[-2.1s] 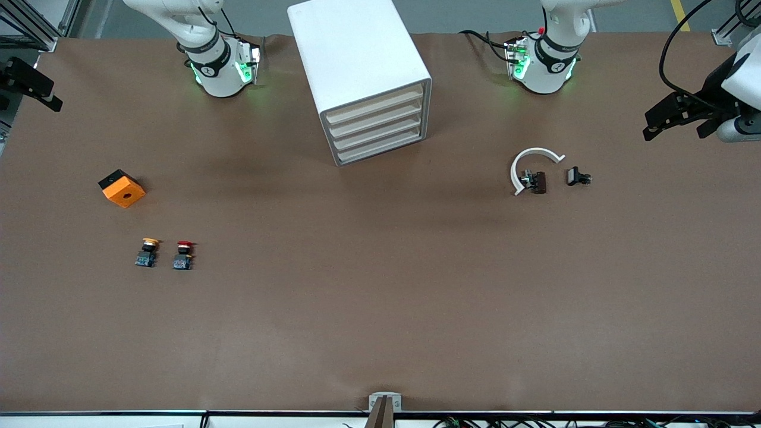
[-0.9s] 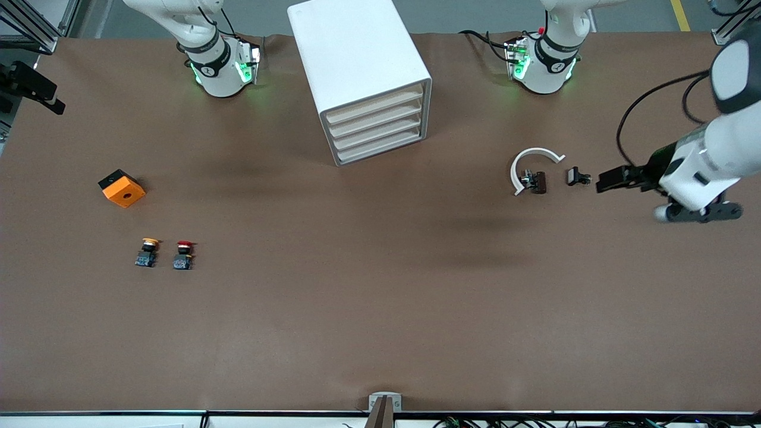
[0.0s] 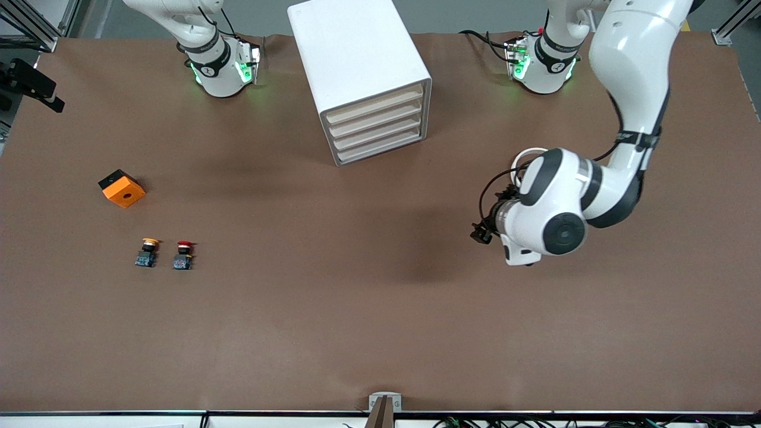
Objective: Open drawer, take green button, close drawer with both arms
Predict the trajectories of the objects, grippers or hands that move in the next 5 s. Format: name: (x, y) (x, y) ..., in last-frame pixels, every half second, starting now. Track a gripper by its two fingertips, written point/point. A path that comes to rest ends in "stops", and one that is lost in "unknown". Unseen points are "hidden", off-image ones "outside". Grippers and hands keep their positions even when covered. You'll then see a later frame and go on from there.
white drawer: (370, 112) (370, 112) (370, 112) (370, 112) (370, 112) (370, 112) (373, 120) (382, 136) (383, 139) stops
robot's left gripper: (477, 224)/(498, 197) (446, 211)/(453, 179) (411, 186)/(414, 157) (404, 162)/(401, 137) (392, 145)/(390, 126) (389, 133)/(387, 125) (393, 139)/(392, 136) (406, 168)/(405, 164) (419, 200)/(416, 180) (478, 235)/(475, 202) (530, 241)/(532, 201)
robot's right gripper: (11, 106)/(61, 108) (12, 106)/(61, 108) (12, 106)/(62, 108) (12, 106)/(61, 107) (3, 104)/(53, 106) (37, 140)/(81, 142) (33, 168)/(76, 168) (36, 171)/(78, 170) (79, 164)/(117, 177) (179, 151)/(211, 175) (282, 131)/(310, 156)

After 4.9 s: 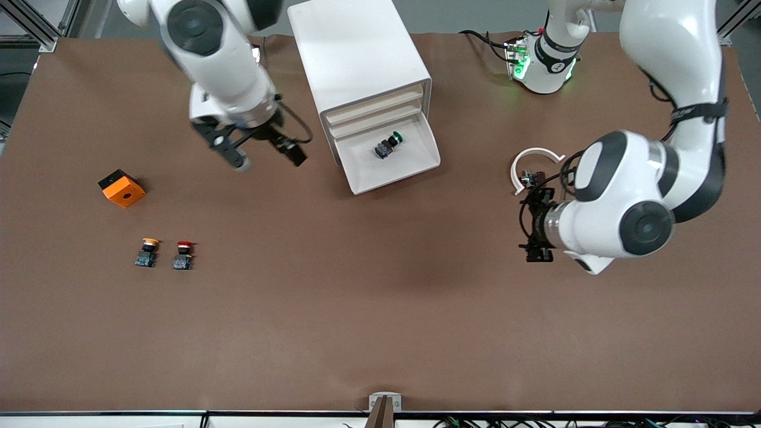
green push button: (388, 145) (388, 145) (388, 145) (388, 145) (388, 145) (388, 145) (388, 145) (390, 145) (394, 145) (393, 153) (370, 176)
robot's left gripper: (524, 243)/(525, 203) (563, 218)/(581, 178) (589, 187)/(625, 162) (582, 160)/(623, 143) (571, 153)/(613, 140) (566, 152)/(607, 139) (561, 150)/(602, 137) (561, 149)/(602, 137) (561, 149)/(601, 137) (559, 150)/(600, 138) (526, 178)/(562, 163)
robot's right gripper: (270, 135)/(298, 161) (339, 120)/(364, 145) (372, 126)/(396, 148) (372, 136)/(396, 157) (372, 140)/(396, 160) (373, 143)/(396, 163) (375, 144)/(398, 164) (378, 144)/(399, 161) (385, 147)/(395, 155) (391, 148)/(401, 156) (356, 169)/(369, 178)

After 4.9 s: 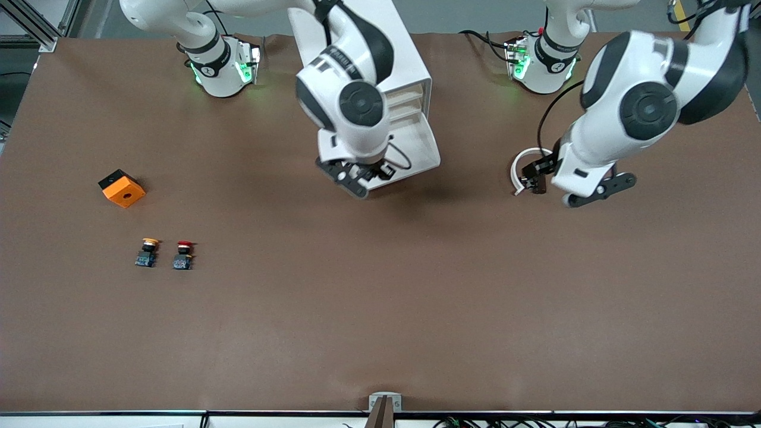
green push button: (380, 170) (296, 215) (244, 251) (235, 254) (227, 258) (220, 259) (215, 258) (215, 258) (219, 257) stops
white drawer: (384, 144) (384, 144) (384, 144) (381, 136) (377, 129) (374, 122) (371, 115) stops
robot's left gripper: (532, 173)/(570, 159) (478, 201)/(510, 186) (439, 209)/(469, 196) (417, 202)/(445, 190) (405, 179)/(432, 167) (385, 153)/(411, 138) (382, 148)/(406, 132) (401, 175)/(425, 155) (459, 213)/(485, 190) (508, 222)/(541, 202) (572, 220)/(610, 198)
robot's right gripper: (363, 163)/(375, 172) (286, 215)/(301, 222) (238, 252)/(252, 256) (207, 265)/(221, 269) (216, 262)/(229, 265) (214, 261)/(227, 265) (205, 260)/(218, 264) (211, 259)/(224, 263) (210, 257)/(228, 262) (193, 252)/(223, 261) (150, 234)/(185, 241)

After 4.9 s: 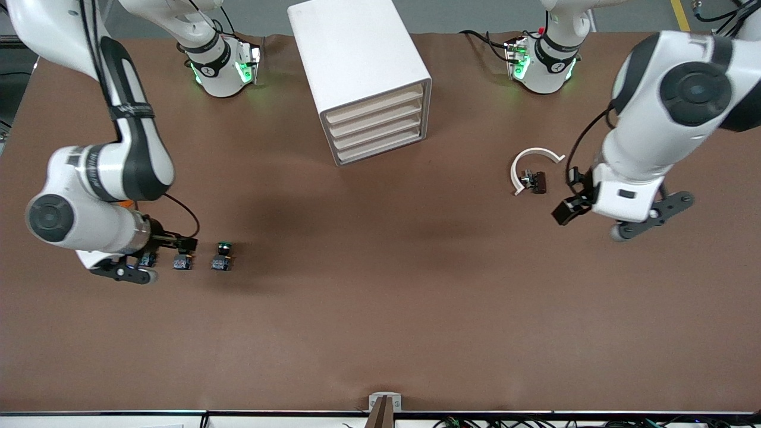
robot's left gripper: (564, 221)/(602, 200) (614, 204)/(657, 183) (644, 186)/(692, 167) (659, 161)/(710, 149) (648, 144)/(698, 136) (644, 137)/(694, 134) (640, 128)/(690, 124) stops
robot's right gripper: (157, 237)/(192, 245) (94, 200)/(133, 204) (35, 169)/(79, 176) (10, 157)/(57, 165) (3, 126)/(52, 133) (4, 108)/(53, 115) (14, 115)/(63, 120) (19, 106)/(66, 111) (19, 107)/(65, 113) (10, 113)/(58, 118) (6, 115)/(56, 119)

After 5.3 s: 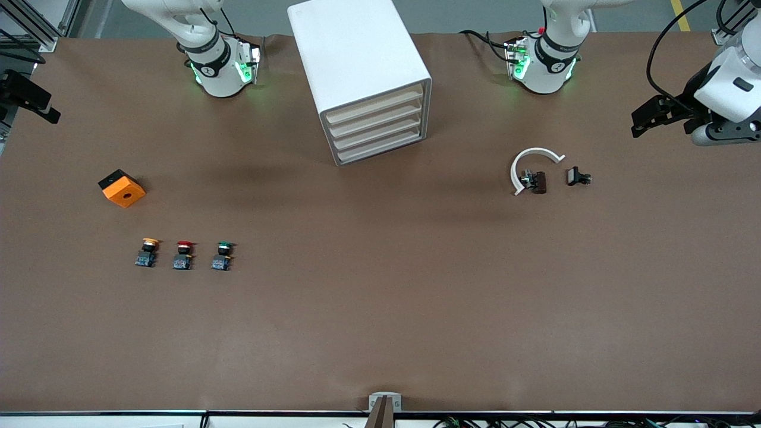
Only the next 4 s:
robot's left gripper: (635, 134)/(683, 130) (635, 134)/(683, 131) (635, 134)/(683, 131) (634, 135)/(683, 131) (638, 140)/(686, 136) (647, 151)/(696, 147) (652, 154)/(702, 149) (652, 154)/(703, 149) (657, 149)/(708, 145)
robot's right gripper: (6, 115)/(56, 119) (6, 116)/(57, 119) (7, 115)/(57, 119) (5, 119)/(55, 123) (13, 122)/(62, 125) (19, 123)/(67, 127) (19, 123)/(68, 127) (19, 123)/(68, 127) (29, 125)/(78, 127)

